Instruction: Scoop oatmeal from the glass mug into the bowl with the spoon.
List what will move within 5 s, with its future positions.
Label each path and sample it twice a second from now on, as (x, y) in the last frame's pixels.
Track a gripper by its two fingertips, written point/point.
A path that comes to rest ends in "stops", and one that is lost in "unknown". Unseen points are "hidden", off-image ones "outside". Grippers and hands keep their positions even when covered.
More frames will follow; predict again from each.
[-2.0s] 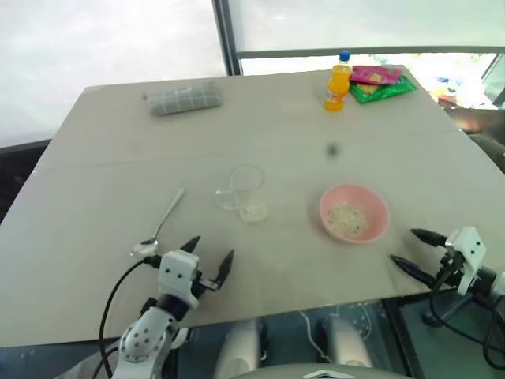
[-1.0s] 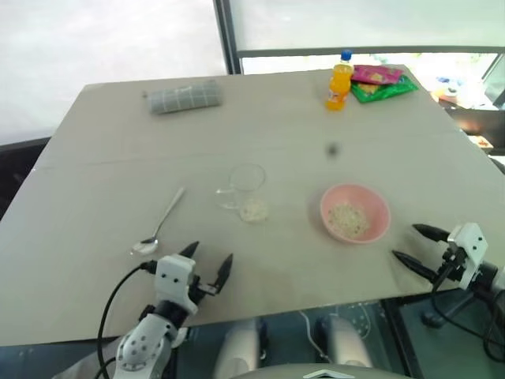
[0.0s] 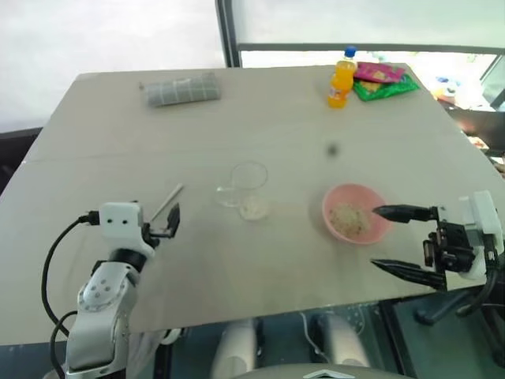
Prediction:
metal spoon: (158, 227) (158, 227) (146, 235) (145, 193) (196, 102) (258, 100) (263, 104) (267, 111) (316, 60) (369, 114) (369, 114)
glass mug: (245, 193) (245, 193) (235, 194) (245, 193) (245, 193) (243, 192) (238, 192) stops
left gripper: (136, 202)/(178, 203) (143, 209)/(177, 212) (148, 229)/(152, 231) (147, 188)/(151, 190) (197, 99)/(202, 102) (258, 97)/(263, 102) (262, 103)/(267, 108) (259, 103)/(270, 116) (187, 124)/(212, 141) (164, 195)/(191, 207) (198, 191)/(222, 204)
right gripper: (370, 261)/(372, 210) (363, 246)/(369, 197) (364, 246)/(372, 200) (368, 220)/(382, 179) (347, 111)/(370, 96) (298, 61)/(309, 59) (263, 58)/(272, 56) (273, 66)/(278, 64) (347, 10)/(353, 7) (400, 88)/(405, 84) (400, 85)/(405, 81)

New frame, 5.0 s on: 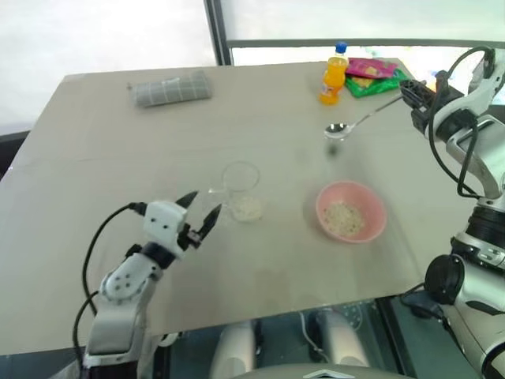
metal spoon: (369, 114) (371, 121) (370, 123) (361, 117) (343, 111) (331, 110) (320, 112) (316, 114) (319, 115) (321, 115) (321, 111)
glass mug: (238, 192) (238, 192) (235, 199) (241, 190) (250, 186) (255, 186) (256, 186) (256, 186) (266, 189) (266, 187) (267, 176)
left gripper: (198, 191)/(222, 204) (208, 171)/(225, 192) (224, 171)/(229, 174) (229, 176)/(233, 179) (235, 167)/(239, 170) (239, 165)/(242, 168) (240, 166)/(243, 170) (241, 171)/(245, 174) (237, 174)/(252, 190) (241, 174)/(249, 184) (245, 157)/(250, 162)
right gripper: (400, 85)/(405, 81) (400, 92)/(405, 88) (398, 95)/(403, 91) (391, 86)/(395, 82) (372, 75)/(377, 71) (358, 70)/(363, 66) (343, 70)/(348, 67) (335, 73)/(339, 69) (338, 74)/(343, 70) (341, 75)/(346, 71) (341, 69)/(346, 65)

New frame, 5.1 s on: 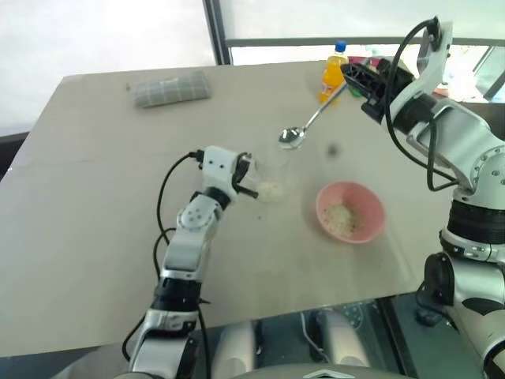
metal spoon: (321, 110) (313, 114) (294, 148) (303, 141) (321, 132) (331, 130) (332, 135) (336, 137) (340, 139) (351, 139) (361, 138)
glass mug: (267, 174) (274, 166) (281, 165) (282, 164) (286, 165) (294, 168) (296, 168) (297, 169) stops
left gripper: (246, 153)/(250, 157) (258, 143)/(262, 147) (264, 140)/(268, 144) (264, 140)/(268, 144) (266, 143)/(270, 147) (275, 148)/(279, 151) (277, 148)/(281, 151) (279, 149)/(282, 152) (280, 149)/(284, 152) stops
right gripper: (341, 68)/(346, 64) (318, 76)/(323, 73) (290, 119)/(295, 115) (308, 113)/(313, 109) (340, 102)/(344, 98) (356, 99)/(361, 96) (360, 109)/(364, 106) (365, 116)/(370, 113) (371, 122)/(376, 118) (383, 121)/(388, 118) (395, 121)/(400, 118)

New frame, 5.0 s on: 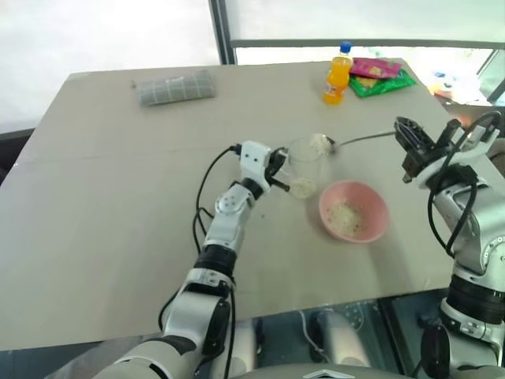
metal spoon: (361, 138) (387, 159) (405, 177) (412, 185) (400, 182) (384, 187) (371, 145) (334, 102) (288, 134) (278, 161) (278, 161)
glass mug: (301, 168) (306, 168) (310, 170) (310, 170) (311, 169) (309, 166) (298, 162) (278, 165) (267, 167) stops
left gripper: (283, 148)/(287, 151) (288, 147)/(292, 151) (294, 148)/(298, 152) (294, 148)/(298, 152) (295, 148)/(299, 152) (293, 145)/(297, 149) (281, 140)/(285, 144) (261, 145)/(265, 148) (248, 146)/(252, 151) (242, 152)/(249, 160) (223, 184)/(236, 192)
right gripper: (395, 121)/(400, 118) (421, 145)/(426, 141) (440, 164)/(445, 160) (446, 163)/(451, 160) (419, 151)/(423, 148) (380, 156)/(384, 152) (375, 109)/(380, 105) (348, 60)/(353, 56) (296, 80)/(308, 77) (302, 87)/(328, 85) (346, 135)/(371, 129)

